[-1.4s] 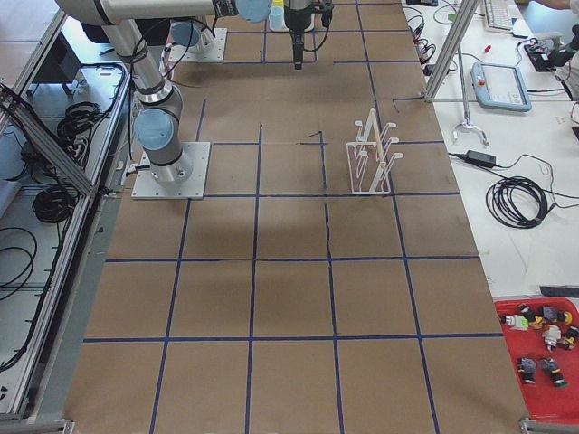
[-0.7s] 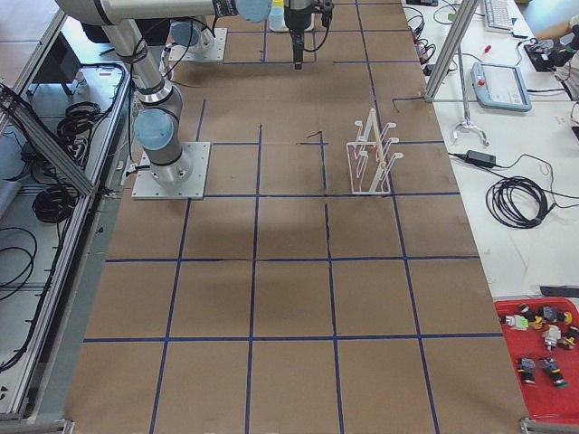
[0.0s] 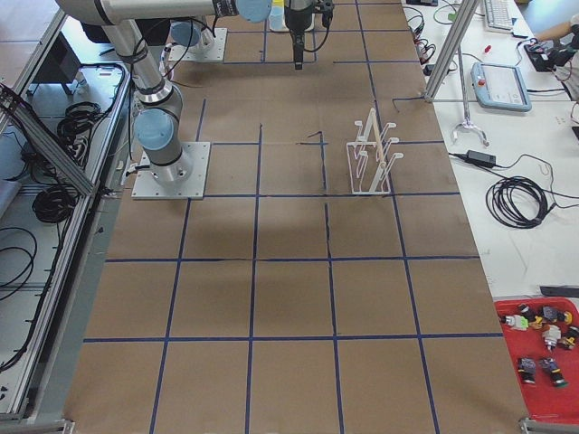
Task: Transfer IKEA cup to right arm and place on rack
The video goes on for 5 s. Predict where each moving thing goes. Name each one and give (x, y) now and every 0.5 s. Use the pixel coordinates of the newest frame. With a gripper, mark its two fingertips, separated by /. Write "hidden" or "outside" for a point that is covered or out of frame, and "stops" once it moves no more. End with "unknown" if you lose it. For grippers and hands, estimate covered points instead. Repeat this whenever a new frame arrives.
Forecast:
robot's left gripper: outside outside outside outside outside (309, 4)/(309, 14) (308, 16)/(308, 26) (307, 15)/(307, 25) (307, 18)/(307, 22) (312, 7)/(312, 7) outside
robot's right gripper: (299, 51)/(299, 69) (299, 50)/(299, 69) (299, 50)/(299, 69) (301, 50)/(301, 69) (313, 52)/(313, 71) (322, 41)/(323, 65) (327, 26)/(324, 53) (329, 21)/(322, 48) (327, 20)/(319, 47) (325, 20)/(315, 46) (322, 20)/(313, 46)

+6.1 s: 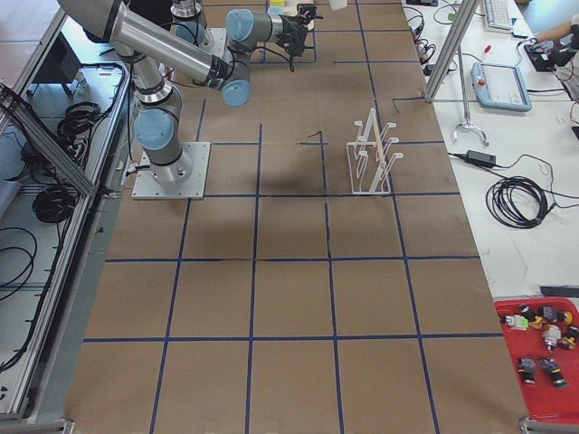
white cup: (338, 1) (333, 7) (327, 14) (322, 20) (321, 21) stops
robot's left gripper: outside (326, 3)/(326, 3) (315, 12)/(314, 12) (314, 21)/(314, 21) stops
robot's right gripper: (323, 20)/(313, 46) (322, 20)/(313, 46) (321, 21)/(312, 47) (319, 28)/(308, 52) (313, 24)/(301, 46) (321, 23)/(307, 43) (329, 23)/(314, 42) (332, 20)/(316, 40) (333, 19)/(318, 38) stops

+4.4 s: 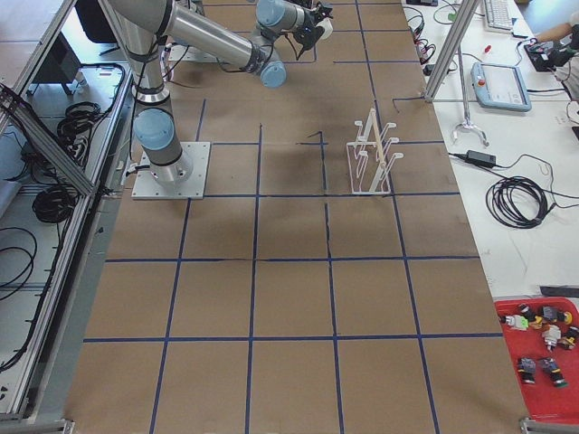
white cup: (322, 25) (322, 25) (322, 25) (322, 25) (324, 25) (333, 28) (352, 41) (375, 58) (399, 74) (405, 89) (404, 104)
robot's left gripper: (313, 23)/(313, 23) (314, 23)/(313, 23) (314, 23)/(313, 23) (318, 21)/(309, 23) (322, 12)/(307, 16) outside outside outside outside outside outside
robot's right gripper: (332, 19)/(316, 38) (331, 20)/(318, 36) (331, 20)/(319, 35) (331, 20)/(319, 34) (332, 18)/(321, 32) (337, 19)/(326, 33) (359, 30)/(349, 47) (384, 54)/(378, 74) (407, 70)/(406, 88) (414, 84)/(416, 99) (411, 100)/(413, 115)

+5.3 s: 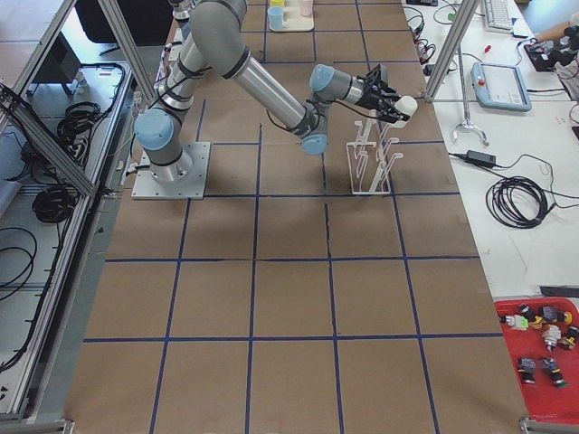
white cup: (404, 111) (397, 123) (390, 134) stops
robot's left gripper: outside outside outside (278, 2)/(278, 12) (279, 13)/(278, 22) (277, 15)/(276, 23) (276, 20)/(276, 21) (285, 8)/(285, 8) outside outside outside
robot's right gripper: (408, 104)/(410, 119) (402, 110)/(403, 124) (398, 109)/(399, 128) (399, 104)/(401, 123) (402, 76)/(405, 96) (389, 43)/(394, 62) (373, 27)/(379, 52) (362, 12)/(363, 42) (346, 15)/(341, 44) (342, 17)/(336, 44) (342, 19)/(336, 47)

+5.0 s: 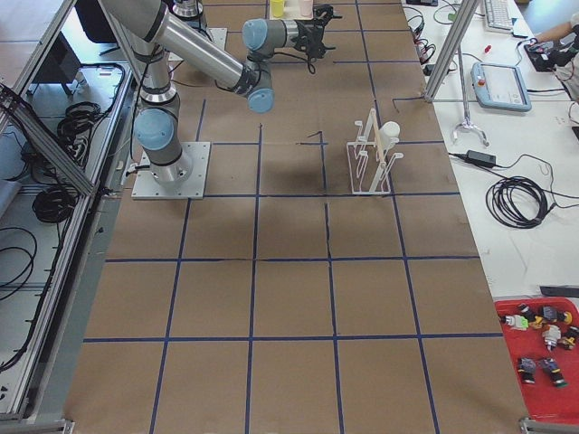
robot's left gripper: outside outside (339, 8)/(338, 8) (324, 22)/(324, 22) (318, 26)/(318, 26) stops

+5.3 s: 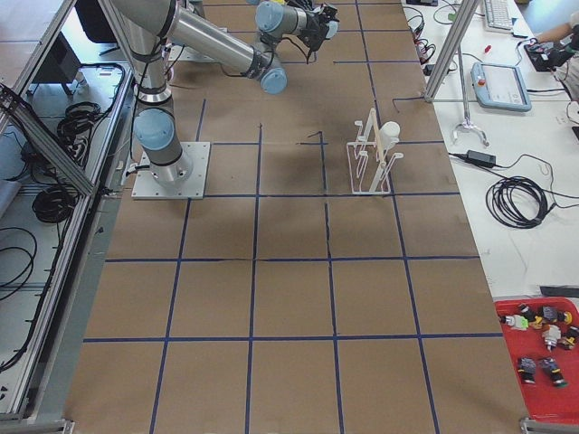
light blue cup: (327, 25) (327, 25) (327, 24) (333, 30) (347, 44) (360, 57) (375, 75) (392, 102) (409, 130) (406, 138) (404, 146)
robot's left gripper: (318, 23)/(317, 23) (320, 23)/(316, 23) (325, 18)/(311, 18) (329, 6)/(319, 6) outside outside/(338, 2) outside/(316, 0) outside stops
robot's right gripper: (339, 22)/(330, 38) (338, 21)/(329, 36) (337, 20)/(329, 35) (339, 21)/(331, 36) (351, 24)/(343, 40) (368, 40)/(363, 58) (388, 69)/(385, 87) (410, 90)/(412, 106) (422, 119)/(427, 132) (419, 131)/(424, 144) (417, 136)/(421, 150)

